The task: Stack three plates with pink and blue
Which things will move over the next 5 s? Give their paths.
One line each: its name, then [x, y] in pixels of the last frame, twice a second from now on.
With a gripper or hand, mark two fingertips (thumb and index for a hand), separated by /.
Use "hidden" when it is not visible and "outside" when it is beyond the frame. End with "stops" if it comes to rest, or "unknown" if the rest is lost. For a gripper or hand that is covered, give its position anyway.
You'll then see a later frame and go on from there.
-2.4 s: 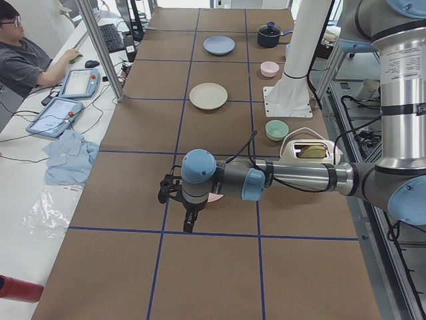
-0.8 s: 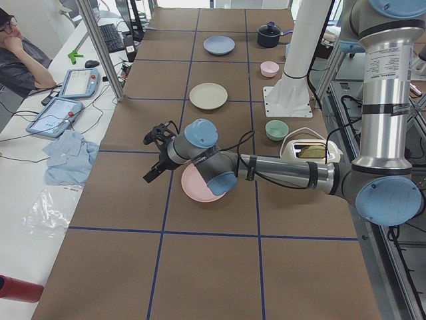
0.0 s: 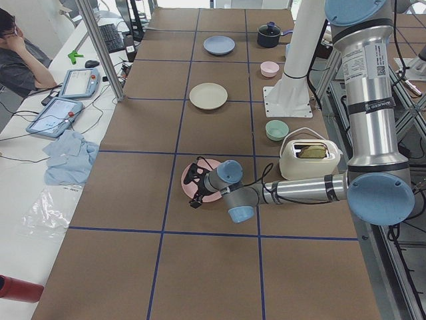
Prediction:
pink plate: [204, 181] [205, 178] [205, 167] [203, 135] [201, 104] [208, 95] stops
robot's left gripper: [191, 202]/[198, 185] [197, 205]/[202, 191] [200, 192]/[201, 191] [198, 162]/[198, 161] [194, 116]/[194, 115] [207, 104]/[207, 103] [210, 104]/[210, 104] [210, 103]/[210, 102] [209, 102]/[211, 91] [206, 99]/[211, 86] [194, 105]/[203, 93]
robot's right gripper: [211, 3]/outside [211, 3]/outside [211, 3]/outside [212, 3]/outside [212, 3]/outside [212, 3]/outside [212, 3]/outside [212, 3]/outside [212, 3]/outside [213, 5]/[212, 1] [217, 14]/[217, 9]

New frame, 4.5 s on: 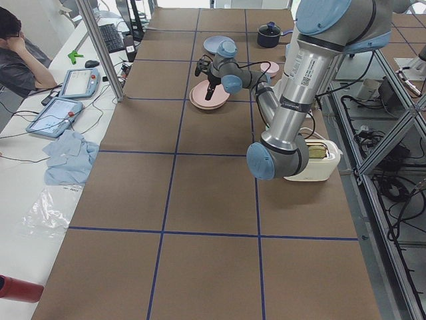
blue plate: [219, 45] [219, 45] [219, 45] [219, 45] [219, 45] [219, 45] [220, 45] [219, 47] [210, 53] [202, 59] [201, 67]
robot's left gripper: [206, 99]/[211, 86] [196, 104]/[204, 92] [172, 120]/[186, 110] [167, 128]/[182, 119] stops
robot's right gripper: [213, 5]/[211, 1] [216, 13]/[216, 8] [222, 24]/[222, 20] [222, 32]/[222, 29] [222, 37]/[222, 34] [222, 39]/[222, 36] [221, 40]/[221, 38] [219, 39]/[220, 38] [209, 36]/[209, 36] [201, 41]/[201, 41] [204, 61]/[204, 61]

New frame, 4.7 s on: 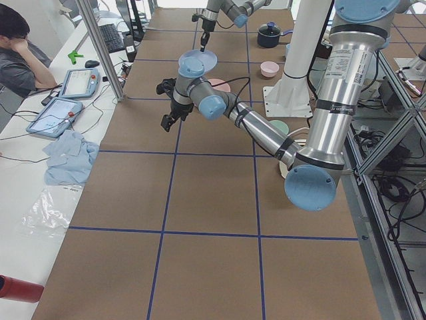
blue plate: [198, 61] [204, 71] [210, 82] [211, 87] [210, 90] [208, 93] stops
robot's left gripper: [167, 130]/[182, 121] [167, 131]/[182, 121] [167, 131]/[182, 121] [167, 131]/[182, 122] [167, 132]/[182, 122] [166, 140]/[180, 129] [160, 178]/[172, 164] [158, 213]/[172, 195] [162, 231]/[177, 209] [165, 237]/[178, 214] [167, 234]/[177, 210]
robot's right gripper: [200, 51]/[200, 51] [207, 66]/[207, 66] [212, 73]/[212, 72] [210, 75]/[212, 73] [205, 72]/[209, 66] [194, 51]/[197, 44] [192, 24]/[192, 17] [205, 6]/outside [216, 3]/outside stops

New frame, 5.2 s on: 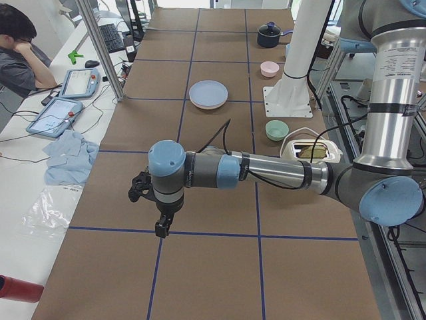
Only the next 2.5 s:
person's hand: [21, 45]/[29, 41] [19, 43]/[27, 39] [18, 41]/[25, 37] [16, 39]/[23, 34] [14, 38]/[20, 31] [12, 37]/[18, 29]
robot's left gripper: [166, 233]/[177, 209] [167, 236]/[179, 212] [171, 240]/[182, 216] stops

